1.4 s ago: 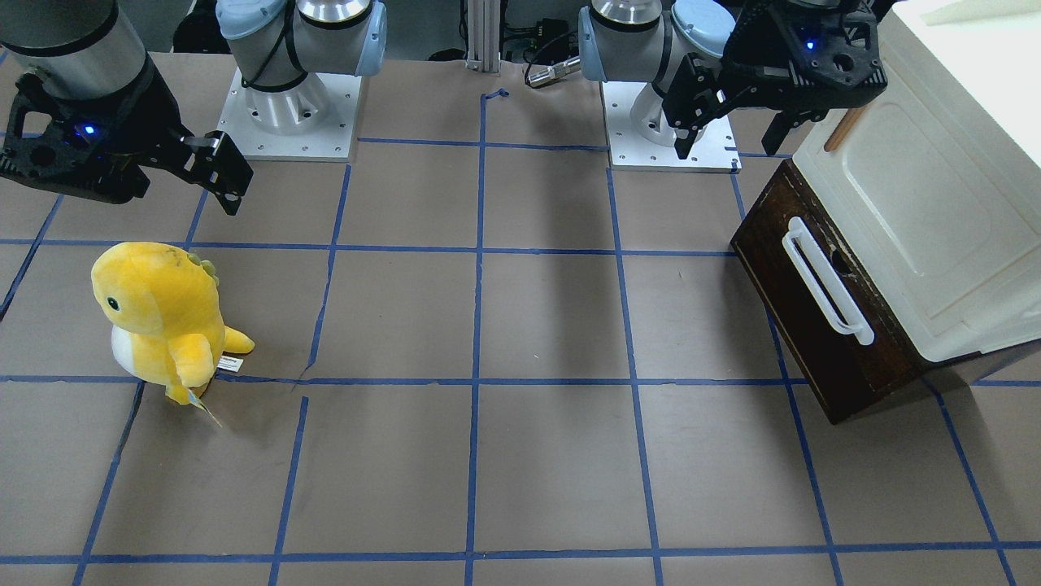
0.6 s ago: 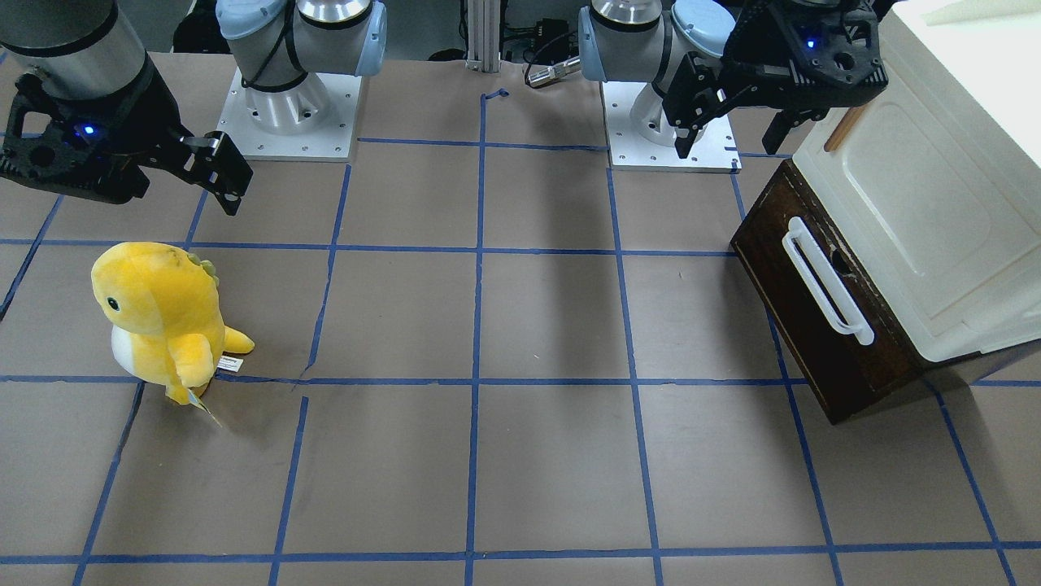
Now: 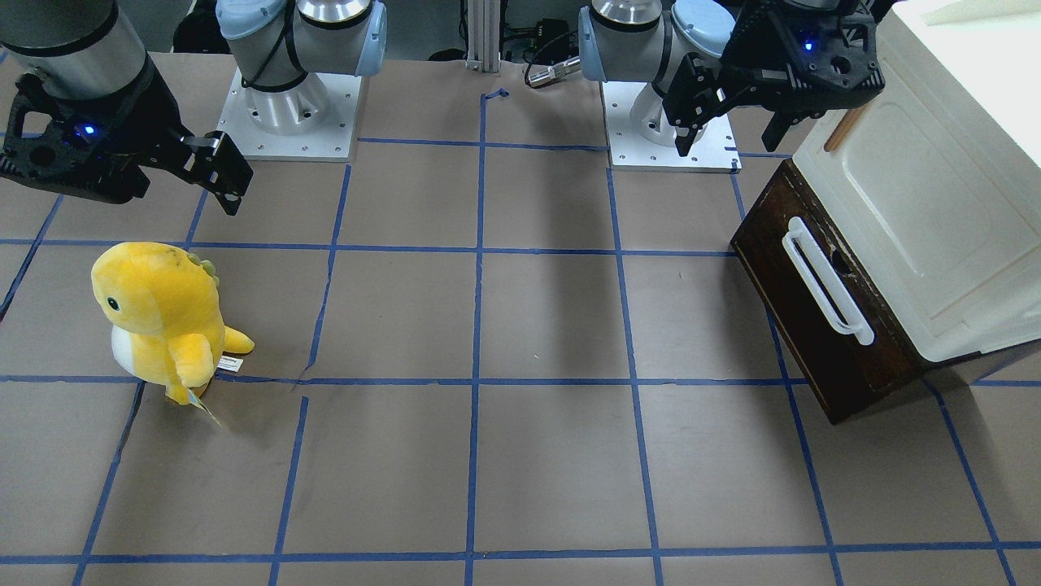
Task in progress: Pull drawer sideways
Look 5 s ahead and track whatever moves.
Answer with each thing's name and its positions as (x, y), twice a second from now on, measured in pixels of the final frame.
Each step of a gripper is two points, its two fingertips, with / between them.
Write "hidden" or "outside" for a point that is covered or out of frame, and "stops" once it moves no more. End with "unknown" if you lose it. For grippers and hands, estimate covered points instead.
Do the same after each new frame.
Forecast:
robot's left gripper: (763, 147)/(684, 152) (765, 148)/(687, 157) (754, 190)/(678, 206) (757, 227)/(691, 247) (781, 251)/(725, 267) (805, 274)/(756, 284) (811, 279)/(765, 291) (822, 273)/(776, 292) (836, 266)/(793, 286) (831, 273)/(807, 283) (827, 279)/(815, 284)

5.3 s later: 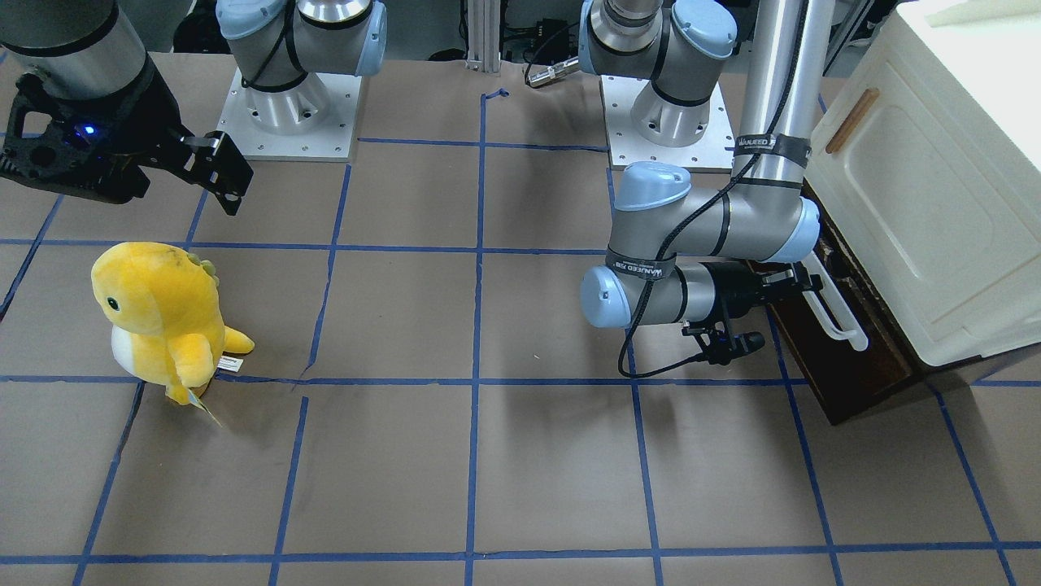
dark wooden drawer with white handle: (882, 285) (868, 287) (855, 288) (844, 290) (833, 291) (826, 292) (820, 294) stops
robot's left gripper: (821, 282)/(810, 287) (805, 287)/(794, 291) (791, 289)/(780, 293) (775, 288)/(765, 292) (766, 290)/(756, 294) (762, 292)/(752, 296) (754, 292)/(745, 297) (751, 291)/(741, 296) (749, 280)/(710, 302) (702, 273)/(640, 297) (671, 213)/(596, 227)

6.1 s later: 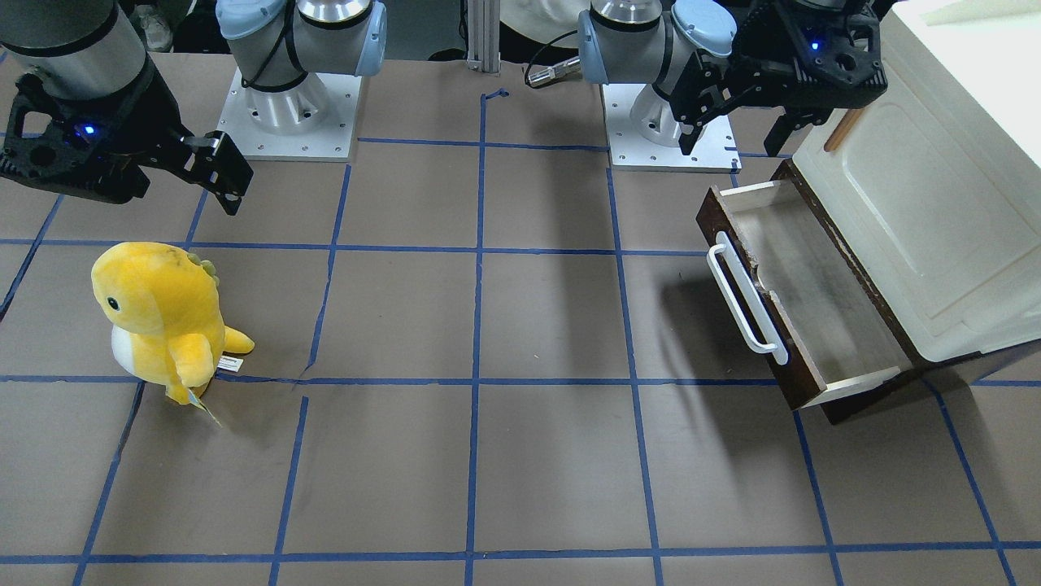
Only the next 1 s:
robot's left gripper: (764, 152)/(686, 151) (791, 164)/(710, 169) (790, 170)/(709, 176)

